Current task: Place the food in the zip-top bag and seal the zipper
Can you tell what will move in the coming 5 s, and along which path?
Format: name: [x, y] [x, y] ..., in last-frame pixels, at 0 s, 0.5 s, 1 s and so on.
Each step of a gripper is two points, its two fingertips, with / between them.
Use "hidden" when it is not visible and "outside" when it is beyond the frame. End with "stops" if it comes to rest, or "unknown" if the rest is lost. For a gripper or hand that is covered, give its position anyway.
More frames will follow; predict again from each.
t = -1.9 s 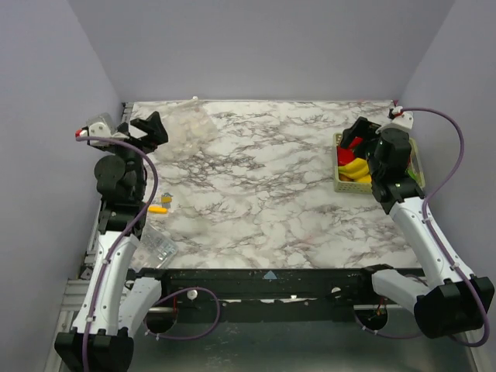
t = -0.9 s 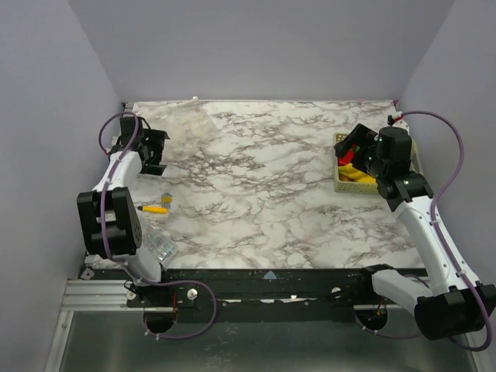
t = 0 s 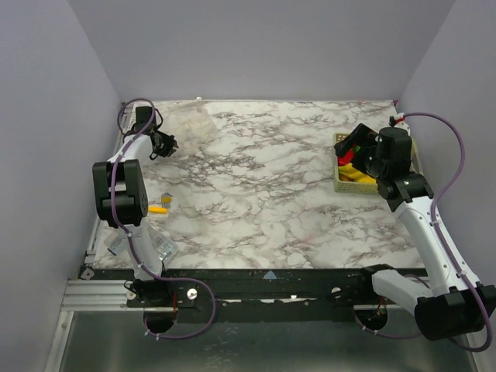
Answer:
clear zip-top bag: [186, 129] [227, 149] [246, 167] [251, 176] [255, 179] [255, 179] [246, 188] [241, 200] [235, 212] [232, 213] [230, 215]
robot's left gripper: [174, 149]/[176, 147] [214, 159]/[215, 159] [219, 185]/[220, 185] [199, 159]/[221, 164] [216, 172]/[236, 179] [221, 173]/[240, 181] [222, 174]/[241, 183] [227, 176]/[245, 183] [232, 179]/[248, 176] [236, 190]/[251, 181] [235, 189]/[251, 181]
robot's right gripper: [338, 145]/[360, 159] [328, 149]/[351, 161] [312, 156]/[334, 163] [287, 168]/[307, 171] [270, 153]/[284, 157] [266, 156]/[271, 159] [259, 164]/[262, 166] [264, 180]/[264, 180] [255, 186]/[255, 186] [251, 188]/[251, 188] [247, 192]/[247, 192]

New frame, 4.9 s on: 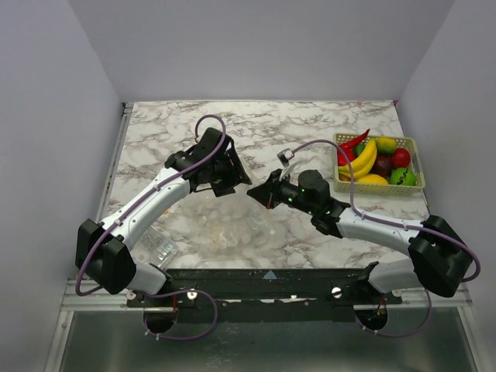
clear zip-top bag: [230, 215] [230, 216] [227, 210] [228, 208] [227, 206] [225, 204] [221, 203] [218, 202] [221, 203] stops
robot's left gripper: [235, 190]/[250, 182] [240, 185]/[245, 183] [243, 182]/[244, 182] [250, 185]/[251, 185] [244, 182]/[251, 184] [240, 180]/[246, 182] [237, 182]/[238, 182] [239, 186]/[239, 186] [244, 190]/[244, 190] stops
robot's right gripper: [248, 191]/[248, 191] [246, 192]/[246, 192] [246, 186]/[263, 184] [263, 193]/[278, 194] [259, 188]/[259, 188] [259, 184]/[259, 184] [261, 183]/[275, 185] [320, 152]/[342, 161] [375, 135]/[392, 155] [379, 139]/[390, 155] [381, 140]/[391, 153]

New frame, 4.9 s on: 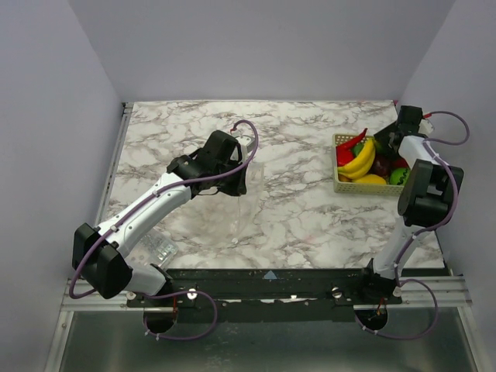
yellow-green lemon: [383, 144] [360, 154] [326, 171] [275, 196] [260, 198] [240, 201] [211, 211] [203, 210] [204, 210] [207, 211] [209, 212]
robot's right gripper: [379, 141]/[388, 154] [382, 143]/[393, 156] [325, 162]/[336, 168] [261, 203]/[269, 199] [254, 198]/[263, 195] [252, 198]/[263, 195] [251, 197]/[264, 193] [274, 180]/[293, 182] [370, 151]/[386, 168] [398, 156]/[416, 173] [396, 166]/[414, 180]

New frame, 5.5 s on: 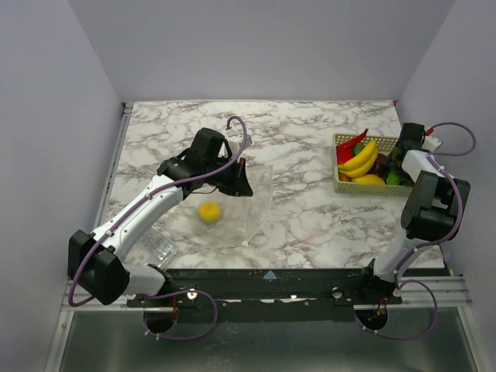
small green watermelon: [398, 177] [395, 174] [384, 162] [336, 161] [266, 190] [250, 204] [232, 214] [221, 219] stops
robot's left gripper: [252, 192]/[253, 193] [252, 193]/[253, 193] [252, 193]/[253, 193] [253, 193]/[253, 193] [250, 191]/[251, 191] [248, 187]/[248, 187] [246, 188]/[246, 188] [240, 184]/[240, 185] [239, 188]/[240, 189] [243, 192]/[244, 192] [245, 194]/[245, 194]
robot's right gripper: [392, 169]/[409, 182] [391, 168]/[405, 179] [399, 150]/[413, 163] [324, 147]/[332, 154] [260, 187]/[266, 185] [252, 189]/[263, 188] [249, 181]/[267, 181] [279, 172]/[305, 174] [357, 141]/[381, 156] [384, 137]/[402, 157] [374, 149]/[386, 170]

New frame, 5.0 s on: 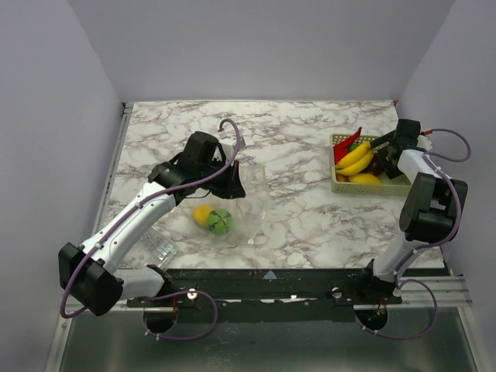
dark red apple: [377, 164] [377, 164] [380, 159] [364, 162] [314, 182] [264, 202] [258, 200] [248, 196] [231, 198] [213, 204] [215, 204]
robot's right gripper: [374, 149]/[386, 170] [374, 152]/[384, 170] [375, 153]/[383, 169] [380, 142]/[391, 156] [319, 157]/[329, 162] [262, 198]/[269, 196] [254, 194]/[263, 198] [253, 184]/[258, 197] [239, 177]/[241, 198] [244, 180]/[245, 201] [266, 198]/[270, 207]

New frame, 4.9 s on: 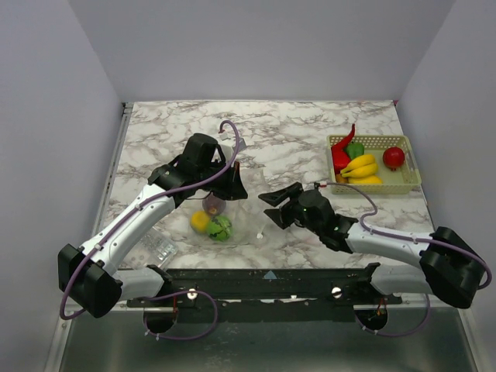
red chili pepper: [345, 139] [345, 139] [345, 139] [345, 139] [345, 139] [346, 140] [356, 141] [327, 161] [274, 188] [250, 188] [242, 177]
robot's right gripper: [260, 196]/[265, 209] [326, 163]/[330, 167] [365, 151]/[376, 162] [350, 137]/[366, 148] [348, 125]/[362, 131] [351, 131]/[354, 131] [382, 127]/[385, 128] [339, 155]/[341, 156] [287, 177]/[289, 178] [260, 180]/[263, 181] [245, 170]/[250, 171]

